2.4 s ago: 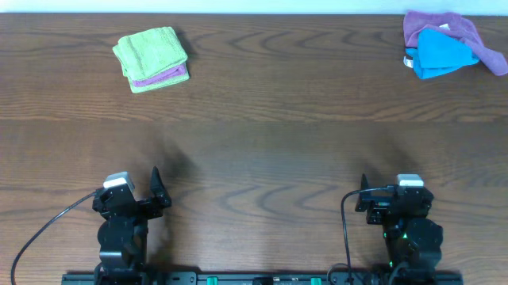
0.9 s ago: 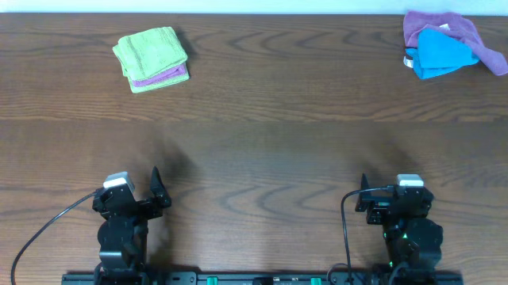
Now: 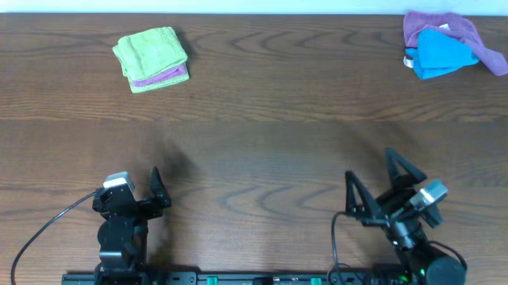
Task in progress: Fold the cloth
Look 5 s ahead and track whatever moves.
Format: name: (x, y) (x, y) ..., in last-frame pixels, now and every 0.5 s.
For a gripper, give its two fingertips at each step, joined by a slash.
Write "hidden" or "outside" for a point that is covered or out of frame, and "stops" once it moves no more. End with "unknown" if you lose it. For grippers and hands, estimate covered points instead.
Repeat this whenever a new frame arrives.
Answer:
blue cloth: (439, 54) (439, 54) (439, 54) (439, 54) (439, 54) (439, 54) (439, 54) (439, 54) (438, 55) (437, 59) (425, 71)
purple cloth: (451, 39) (451, 39) (451, 39) (451, 39) (451, 39) (451, 39) (451, 39) (451, 39) (451, 39) (450, 41) (442, 59)
robot's right gripper: (347, 176)/(381, 151) (351, 176)/(368, 155) (353, 102)/(380, 108) (367, 58)/(405, 69) (407, 65)/(444, 80) (444, 57)/(483, 72) (430, 65)/(464, 80) (431, 36)/(463, 52) (421, 56)/(439, 66) (424, 69)/(425, 69) (416, 75)/(417, 75)

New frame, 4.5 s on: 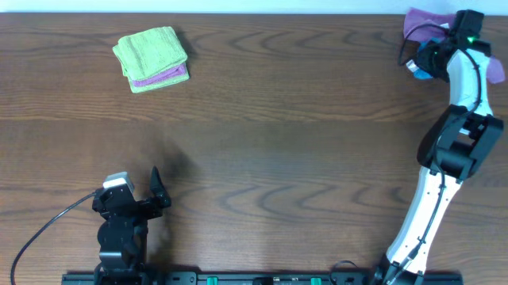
blue cloth: (437, 59) (425, 71) (425, 53) (425, 34) (433, 42) (383, 144) (337, 139) (291, 133) stops
purple cloth: (450, 41) (442, 59) (442, 62) stops
robot's right gripper: (424, 69)/(425, 69) (416, 75)/(417, 75) (486, 44)/(486, 45) (429, 37)/(430, 37) (432, 60)/(433, 60) (387, 154)/(387, 154) (335, 105)/(354, 97) (326, 115)/(372, 102) (318, 144)/(345, 136) (305, 161)/(329, 148) (310, 154)/(331, 142)

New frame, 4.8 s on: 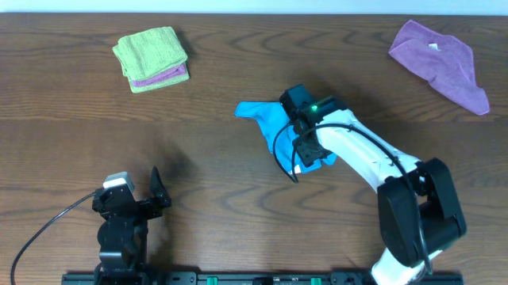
blue cloth: (291, 133) (293, 133) (294, 134) (294, 126) (293, 116) (295, 108) (328, 111) (356, 168) (279, 144) stops
robot's right gripper: (311, 156)/(331, 144) (309, 151)/(327, 140) (330, 136)/(332, 134) (330, 92)/(330, 92) (327, 58)/(327, 58) (316, 74)/(316, 74) (365, 101)/(365, 101) (353, 100)/(353, 100) (297, 100)/(343, 73) (307, 121)/(348, 104) (298, 151)/(332, 138)

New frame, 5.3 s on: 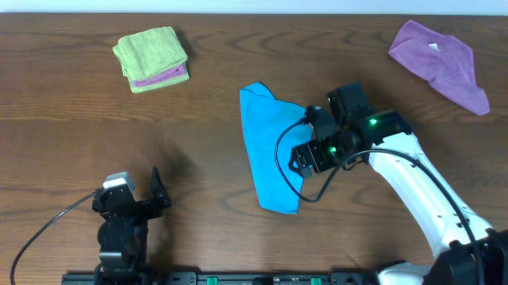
robot's right gripper: (290, 167)/(321, 155) (294, 136)/(323, 131) (294, 117)/(321, 115) (295, 117)/(321, 117) (300, 118)/(323, 120) (296, 118)/(315, 121) (304, 119)/(305, 120) (302, 112)/(302, 112) (257, 124)/(257, 124) (233, 155)/(258, 129) (262, 131)/(265, 128)

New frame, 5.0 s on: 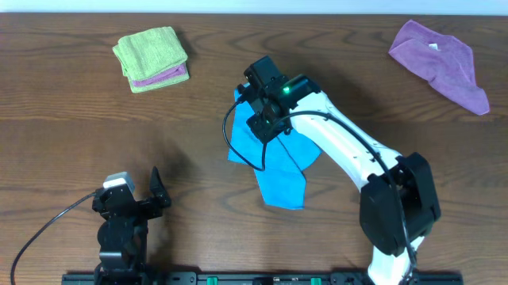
blue cloth: (272, 142) (272, 142) (272, 142) (272, 142) (272, 142) (272, 142) (278, 138) (290, 131) stops
robot's left gripper: (116, 174)/(155, 167) (116, 174)/(155, 167) (116, 174)/(155, 167) (116, 174)/(155, 167) (138, 172)/(173, 169) (153, 173)/(182, 171) (167, 176)/(194, 176) (207, 165)/(231, 169) (244, 125)/(266, 132) (257, 134)/(258, 135) (263, 140)/(263, 140)
robot's right gripper: (263, 130)/(264, 129) (284, 134)/(284, 134) (282, 136)/(282, 136) (289, 138)/(289, 138) (288, 144)/(288, 144) (286, 138)/(286, 138) (286, 132)/(286, 132) (308, 124)/(308, 124) stops

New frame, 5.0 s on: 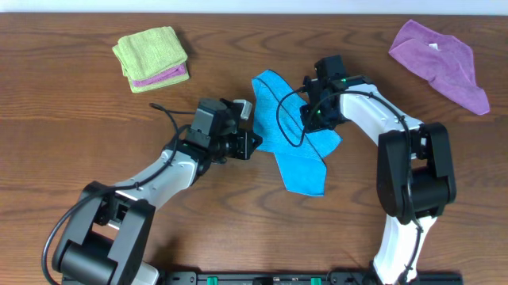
robot's left gripper: (263, 140)/(263, 140) (253, 130)/(254, 130) (262, 134)/(262, 134) (261, 136)/(262, 136) (260, 139)/(260, 139) (260, 142)/(260, 142) (250, 147)/(250, 147) (238, 137)/(239, 137) (245, 133)/(246, 134) (250, 140)/(251, 140) (251, 140)/(251, 141)
robot's right gripper: (309, 127)/(309, 127) (309, 127)/(309, 127) (308, 127)/(308, 127) (308, 127)/(308, 127) (308, 126)/(308, 126) (308, 126)/(308, 126) (311, 126)/(311, 126) (341, 107)/(341, 107) (345, 99)/(345, 99) (345, 113)/(345, 113) (343, 133)/(343, 133)

